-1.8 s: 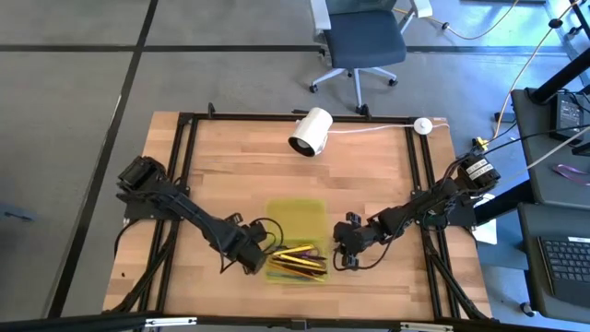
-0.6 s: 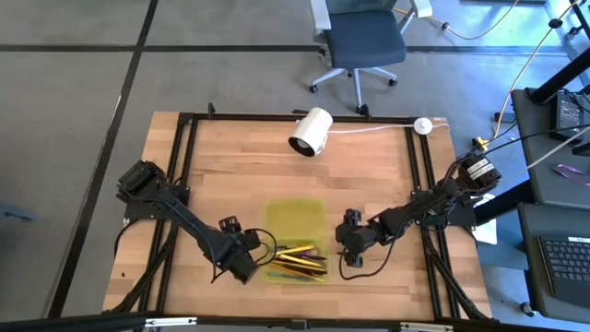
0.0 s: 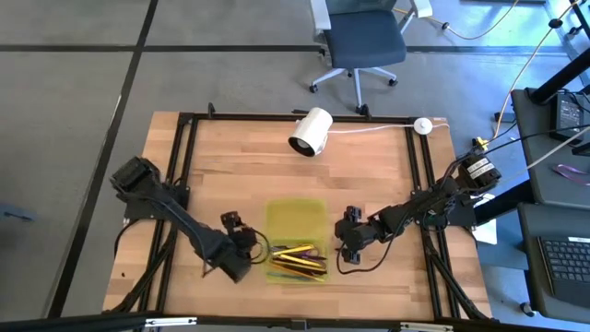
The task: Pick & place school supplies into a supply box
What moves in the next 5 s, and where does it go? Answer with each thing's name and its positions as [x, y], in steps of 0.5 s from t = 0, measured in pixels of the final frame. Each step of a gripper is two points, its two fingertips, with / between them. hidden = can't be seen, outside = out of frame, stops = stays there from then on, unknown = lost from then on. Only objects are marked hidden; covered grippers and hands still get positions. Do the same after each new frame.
robot's left gripper: [247, 226]/[252, 246] [248, 219]/[250, 239] [252, 209]/[253, 228] [262, 209]/[262, 227] [262, 209]/[262, 227] [264, 207]/[264, 226] [265, 207]/[265, 225] [267, 207]/[266, 226] [270, 207]/[267, 226] [271, 206]/[267, 225] [279, 196]/[275, 215]
robot's right gripper: [335, 247]/[337, 226] [337, 234]/[340, 215] [334, 217]/[338, 197] [327, 219]/[330, 200] [326, 223]/[328, 203] [325, 224]/[325, 204] [325, 228]/[323, 207] [324, 227]/[321, 207] [323, 226]/[319, 205] [321, 226]/[316, 205] [318, 222]/[314, 200]

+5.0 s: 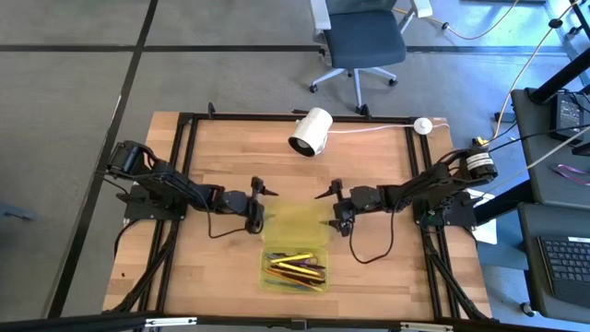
yellow translucent pencil box: [295, 246] [296, 251] [296, 257] [295, 263] [295, 268] stops
robot's left gripper: [279, 196]/[275, 215] [280, 188]/[279, 209] [279, 195]/[278, 216] [284, 201]/[281, 223] [281, 222]/[275, 245] [277, 243]/[268, 264] [283, 259]/[273, 280] stops
robot's right gripper: [318, 222]/[314, 200] [319, 220]/[315, 197] [319, 218]/[316, 194] [321, 235]/[315, 211] [323, 249]/[313, 226] [320, 269]/[308, 246] [319, 277]/[308, 254] [320, 281]/[310, 257] [319, 283]/[310, 259] [320, 277]/[312, 254] [319, 275]/[311, 252]

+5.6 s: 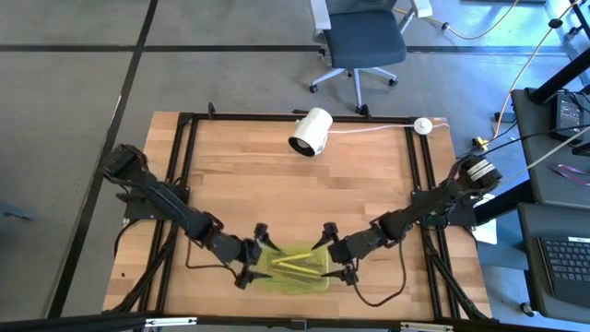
robot's left gripper: [282, 255]/[274, 277] [261, 213]/[255, 238] [246, 186]/[239, 205] [241, 176]/[236, 194] [238, 168]/[236, 186] [235, 164]/[234, 182] [234, 157]/[235, 174] stops
robot's right gripper: [320, 275]/[311, 250] [333, 254]/[326, 228] [349, 233]/[340, 210] [364, 217]/[356, 196] [369, 205]/[363, 184] [375, 197]/[370, 176] [373, 195]/[370, 175] [372, 193]/[370, 173] [369, 182]/[374, 163] stops

